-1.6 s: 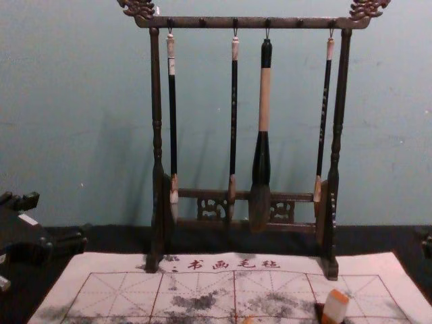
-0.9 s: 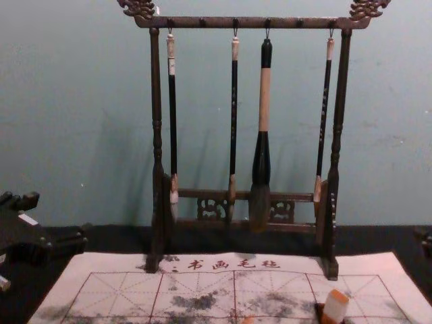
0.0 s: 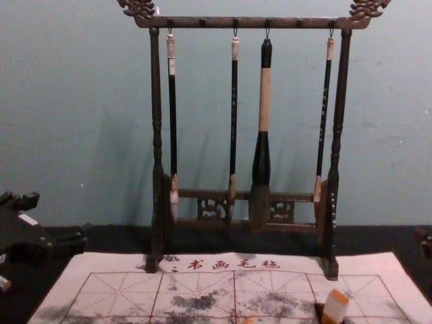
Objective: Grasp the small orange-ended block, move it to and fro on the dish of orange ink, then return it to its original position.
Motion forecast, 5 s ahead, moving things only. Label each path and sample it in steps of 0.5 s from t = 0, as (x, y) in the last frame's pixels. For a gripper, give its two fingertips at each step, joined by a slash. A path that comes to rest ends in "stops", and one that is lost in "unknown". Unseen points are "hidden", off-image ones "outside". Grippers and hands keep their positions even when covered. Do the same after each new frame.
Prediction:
robot's right gripper: (420, 233)/outside (420, 233)/outside (420, 233)/outside (421, 262)/outside outside/(427, 291) (329, 323)/(374, 284) (309, 311)/(355, 275) (310, 313)/(355, 277) (314, 309)/(349, 280) (327, 300)/(340, 289) (333, 295)/(340, 290)

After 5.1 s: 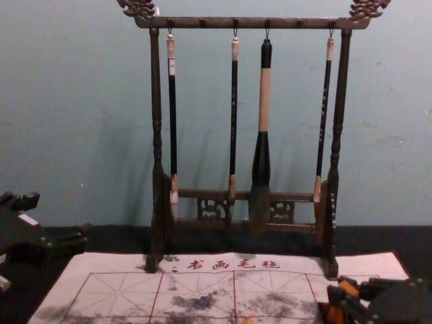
small orange-ended block: (340, 308) (316, 290) (293, 272) (274, 269) (261, 287) (247, 304) (250, 312) (259, 315) (254, 321) (241, 322) (229, 319)
robot's right gripper: (335, 290)/(342, 284) (351, 234)/(359, 230) (316, 216)/(323, 213) (259, 263)/(265, 257) (242, 292)/(248, 286) (232, 293)/(238, 287) (241, 291)/(247, 285) (254, 299)/(259, 292) (246, 312)/(252, 304) (228, 317)/(234, 310) (217, 307)/(223, 300)

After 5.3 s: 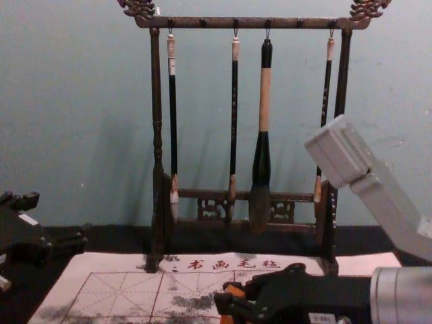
small orange-ended block: (229, 315) (249, 308) (257, 315) (255, 320) (245, 322) (228, 322) (225, 316) (238, 311) (253, 310) (257, 319) (250, 323)
robot's right gripper: (222, 299)/(228, 293) (240, 291)/(246, 285) (250, 299)/(255, 292) (247, 307)/(252, 300) (236, 315)/(242, 308) (214, 317)/(220, 309) (215, 296)/(221, 290) (232, 293)/(238, 286) (244, 293)/(250, 287) (249, 304)/(255, 297) (240, 315)/(246, 307)

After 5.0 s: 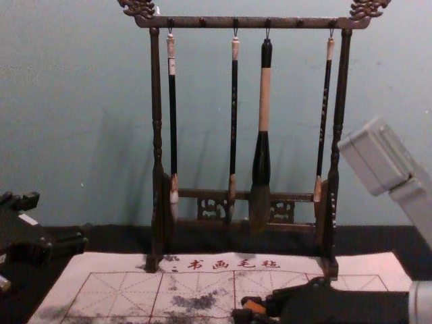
small orange-ended block: (250, 323) (231, 322) (224, 320) (232, 315) (244, 305) (266, 288) (312, 273) (348, 263) (346, 276) (344, 288) (343, 291)
robot's right gripper: (240, 315)/(246, 307) (219, 318)/(225, 310) (212, 307)/(218, 301) (226, 297)/(233, 291) (233, 291)/(240, 285) (255, 246)/(262, 241) (318, 211)/(325, 208) (344, 238)/(352, 235) (346, 261)/(353, 258) (339, 261)/(346, 258) (335, 259)/(342, 256)

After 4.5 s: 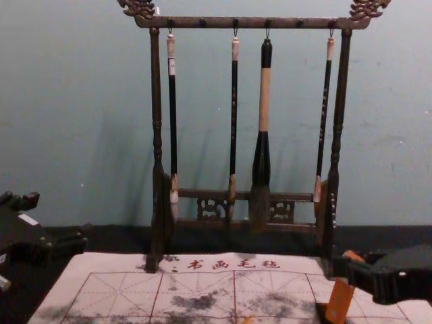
small orange-ended block: (344, 288) (343, 291) (342, 294) (340, 300) (337, 307) (335, 313) (336, 313) (342, 314) (345, 315) stops
robot's right gripper: (339, 261)/(346, 258) (335, 259)/(342, 256) (337, 263)/(344, 260) (335, 279)/(342, 276) (330, 293)/(338, 290) (328, 300)/(336, 297) (328, 300)/(336, 297) (320, 304)/(340, 295) (307, 309)/(351, 289) (323, 211)/(376, 196) (388, 255)/outside

